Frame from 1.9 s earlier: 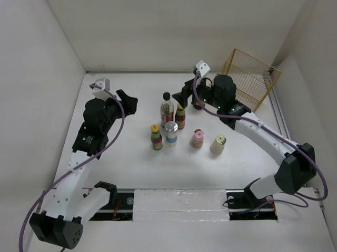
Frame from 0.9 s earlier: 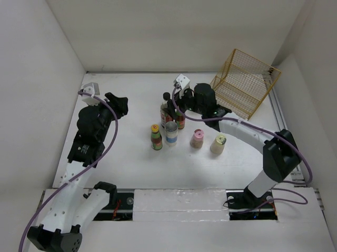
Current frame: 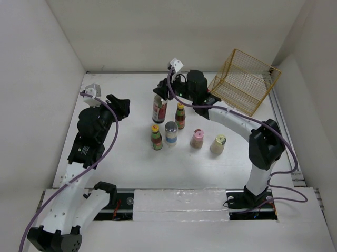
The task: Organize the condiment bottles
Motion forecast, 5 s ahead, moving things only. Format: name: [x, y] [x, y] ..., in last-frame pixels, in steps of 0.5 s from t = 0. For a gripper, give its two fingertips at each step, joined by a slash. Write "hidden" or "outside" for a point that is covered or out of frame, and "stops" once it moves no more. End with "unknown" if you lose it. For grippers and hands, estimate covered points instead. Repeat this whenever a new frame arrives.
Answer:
tall clear bottle with black cap: [160, 106] [202, 57] [234, 36] [242, 40] [247, 48] [237, 69] stops
yellow-capped sauce bottle with red label: [180, 116] [180, 116] [180, 116] [180, 116] [180, 116] [180, 116] [180, 116] [180, 116] [180, 116] [180, 116] [214, 82]
robot's right gripper: [153, 89]/[157, 85] [192, 32]/[198, 29] [248, 4]/[255, 4] [252, 18]/[260, 18] [253, 17]/[260, 17] [239, 47]/[245, 47] [235, 47]/[248, 48] [221, 43]/[222, 43] [178, 105]/[190, 94] [174, 109]/[179, 104] [187, 89]/[193, 85]

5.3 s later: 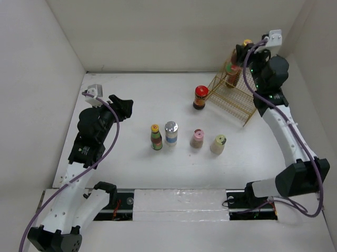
yellow-capped sauce bottle with red label: [237, 58] [255, 58] [252, 70] [249, 79] stops
yellow-capped sauce bottle with green label: [156, 138] [156, 138] [156, 138] [156, 138] [156, 138] [156, 138] [156, 138] [156, 137] [164, 119] [201, 81] [255, 62]
robot's right gripper: [236, 44]/[245, 43] [257, 40]/[265, 41] [255, 53]/[263, 54] [249, 68]/[256, 69] [245, 54]/[261, 55] [189, 89]/[195, 87] [155, 125]/[159, 108] [149, 136]/[152, 122] [148, 126]/[150, 121] [212, 52]/[219, 48] [266, 45]/[273, 46]

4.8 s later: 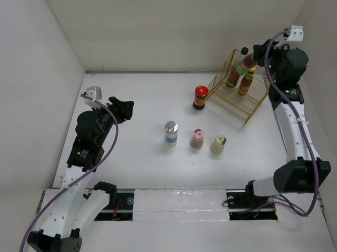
yellow-capped sauce bottle with green label: [250, 61] [268, 64] [270, 67] [260, 81] [256, 86] stops
dark jar with red lid: [200, 98] [200, 98] [200, 98] [200, 98] [200, 98] [200, 98] [200, 98] [199, 97] [196, 96] [195, 92] [209, 73]
robot's right gripper: [255, 44]/[262, 45] [274, 45]/[282, 47] [277, 48]/[285, 50] [263, 67]/[270, 69] [258, 70]/[269, 72] [252, 47]/[264, 49] [196, 90]/[208, 89] [192, 92]/[207, 92] [188, 88]/[203, 87] [186, 91]/[198, 90] [210, 58]/[223, 57]

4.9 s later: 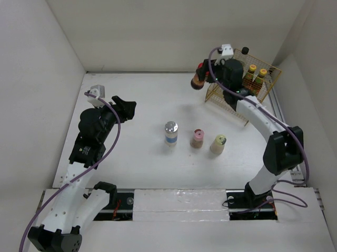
dark jar with red lid: [201, 77] [235, 63] [234, 72] [230, 77] [226, 83] stops
silver-lidded shaker with blue label: [171, 133] [171, 133] [171, 133] [171, 133] [171, 133] [171, 133] [171, 133] [171, 133] [177, 127] [212, 90] [242, 77]
robot's right gripper: [198, 70]/[210, 68] [232, 52]/[246, 53] [230, 57]/[244, 57] [226, 63]/[239, 64] [222, 74]/[234, 74] [224, 65]/[240, 66] [172, 98]/[185, 88] [164, 126]/[175, 114] [164, 132]/[172, 124] [193, 85]/[205, 81] [242, 66]/[255, 67]

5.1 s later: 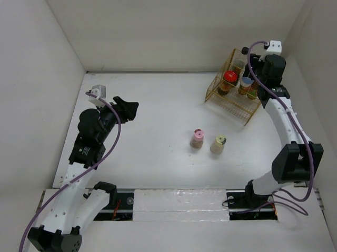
silver-lidded shaker with blue label: [250, 77] [246, 81] [243, 85] [241, 88] [241, 88] [241, 88] [241, 88] hidden hidden [241, 88] [241, 88]
small shaker with pale yellow lid: [218, 144] [218, 144] [218, 144] [218, 144] [218, 144] [218, 144] [220, 130] [221, 99] [220, 88] [218, 91] [218, 92]
robot's right gripper: [246, 66]/[259, 67] [241, 74]/[253, 75] [237, 80]/[249, 82] [239, 74]/[255, 77] [212, 106]/[220, 106] [212, 132]/[227, 134] [217, 129]/[228, 130] [220, 88]/[230, 89] [220, 76]/[230, 77] [216, 82]/[226, 83] [212, 87]/[225, 88]

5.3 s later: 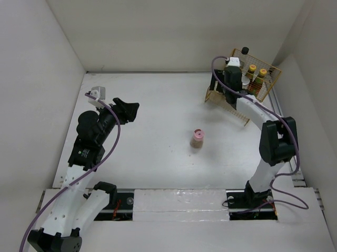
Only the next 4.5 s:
small shaker with pink lid: [197, 139] [197, 139] [197, 139] [212, 108] [251, 98] [247, 103] [243, 107] stops
robot's right gripper: [213, 83]/[228, 84] [194, 110]/[210, 106] [192, 136]/[206, 130] [208, 103]/[218, 101] [247, 89]/[258, 91] [245, 95]/[254, 97] [240, 101]/[252, 104] [244, 85]/[264, 90] [196, 96]/[212, 84] [154, 140]/[162, 125]

